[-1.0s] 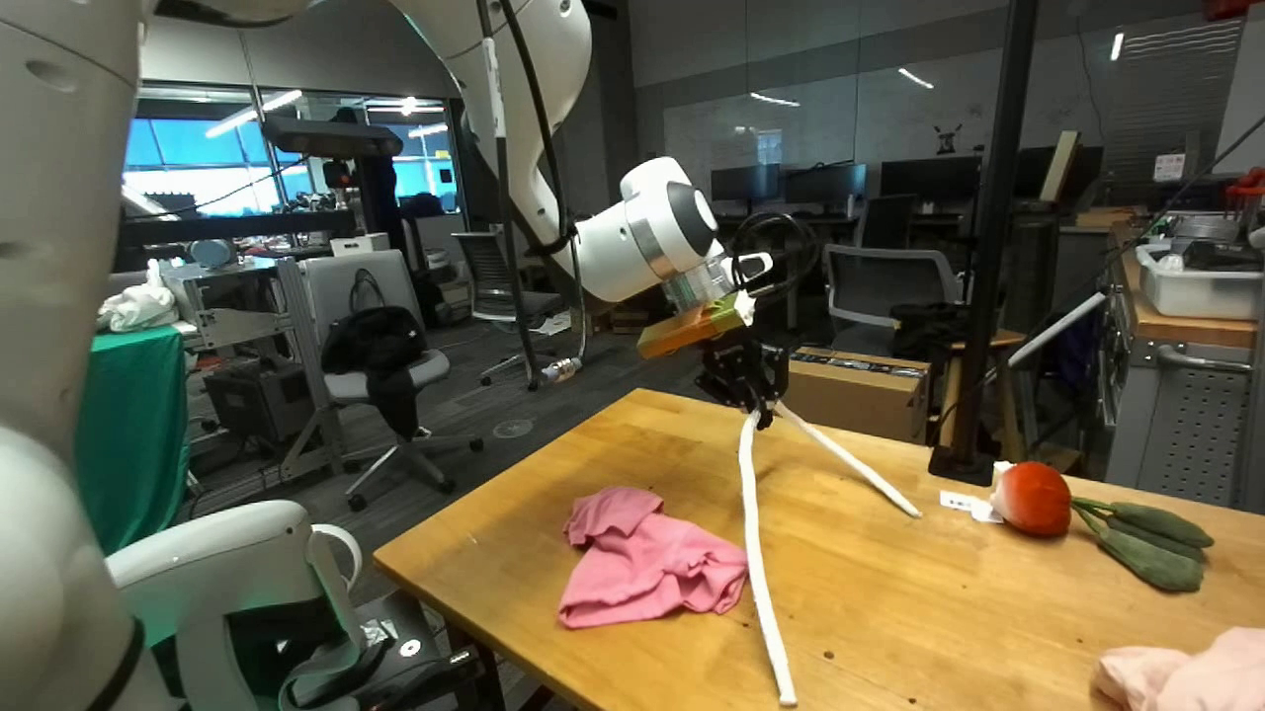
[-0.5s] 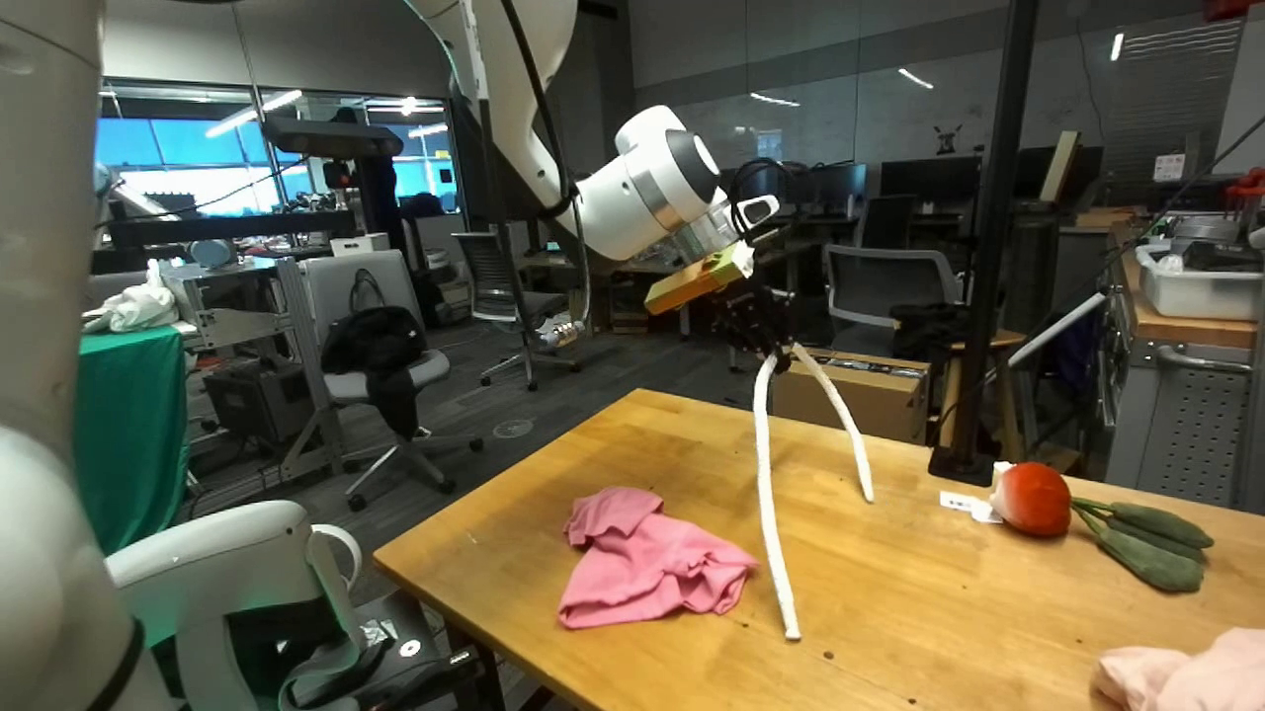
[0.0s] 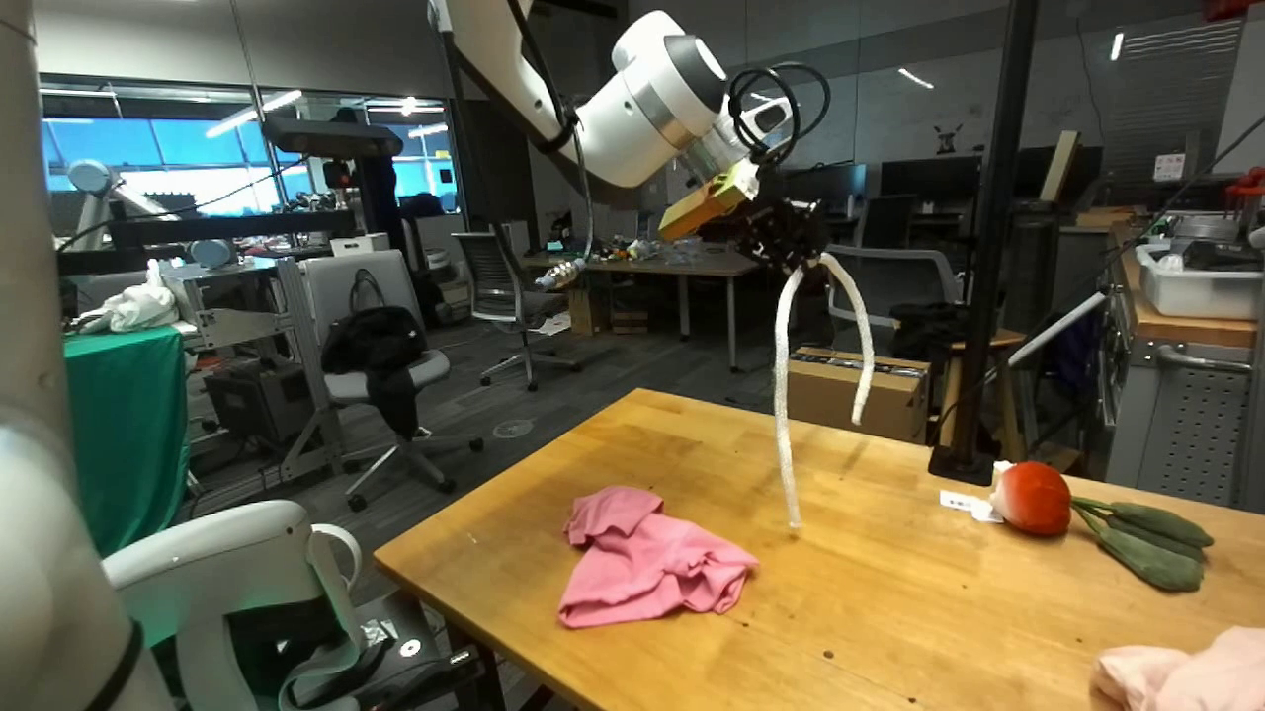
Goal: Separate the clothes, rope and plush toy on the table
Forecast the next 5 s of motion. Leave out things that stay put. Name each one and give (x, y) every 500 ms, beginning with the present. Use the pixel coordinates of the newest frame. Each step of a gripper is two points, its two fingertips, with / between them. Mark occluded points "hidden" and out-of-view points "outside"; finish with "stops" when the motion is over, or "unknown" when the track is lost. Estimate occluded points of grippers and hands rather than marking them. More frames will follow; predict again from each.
white rope: (812, 367) (820, 331) (802, 315) (766, 326) (726, 352) (716, 375) (718, 397) (711, 417) (703, 433) (698, 438) (715, 421)
gripper: (819, 279)/(813, 281) (823, 239)/(818, 241) (805, 235)/(800, 235) (781, 244)/(777, 243) (740, 281)/(736, 278) (732, 317)/(729, 313) (744, 349)/(741, 346) (739, 394)/(737, 390) (720, 432)/(717, 428) (709, 444)/(707, 440) (713, 405)/(712, 401)

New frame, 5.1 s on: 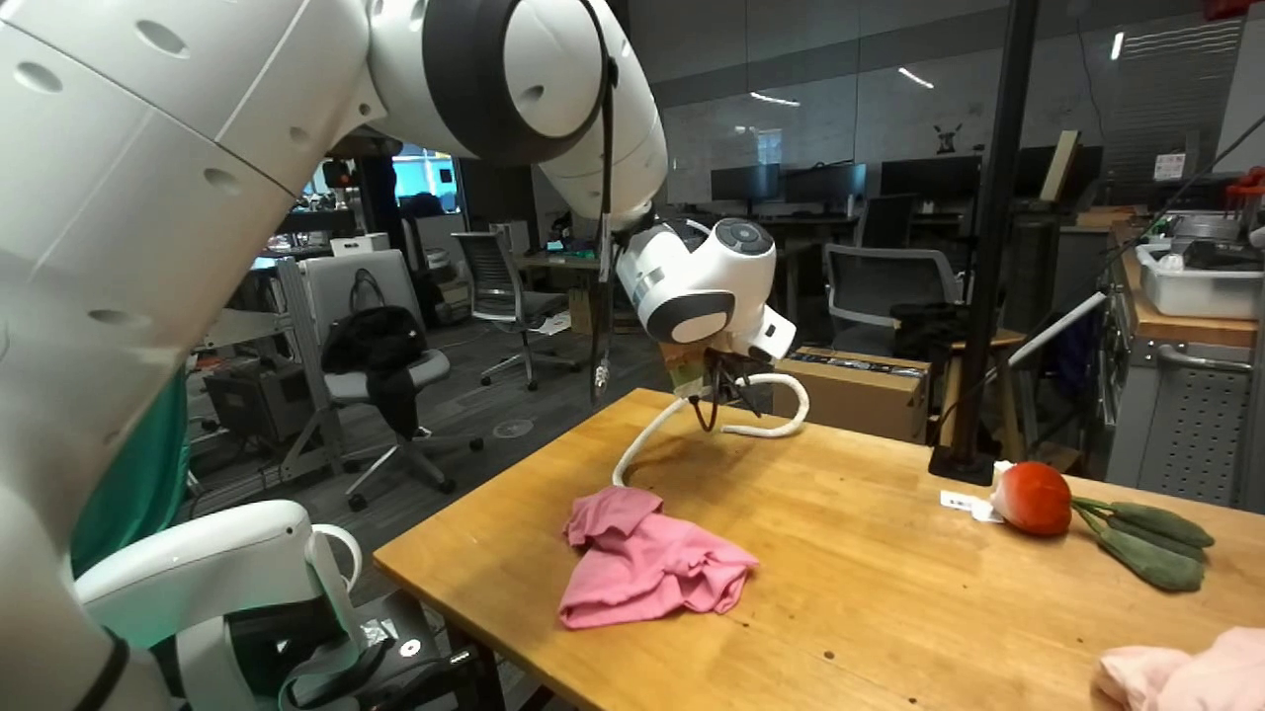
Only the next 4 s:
white rope: (718, 419) (742, 414) (764, 412) (776, 419) (780, 427) stops
gripper: (718, 397)/(716, 393) (758, 372)/(757, 368) (787, 375)/(786, 371) (813, 390)/(812, 386) (814, 399)/(810, 379) (813, 419)/(802, 374) (805, 430)/(782, 389) (770, 366)/(731, 341) (763, 351)/(703, 324)

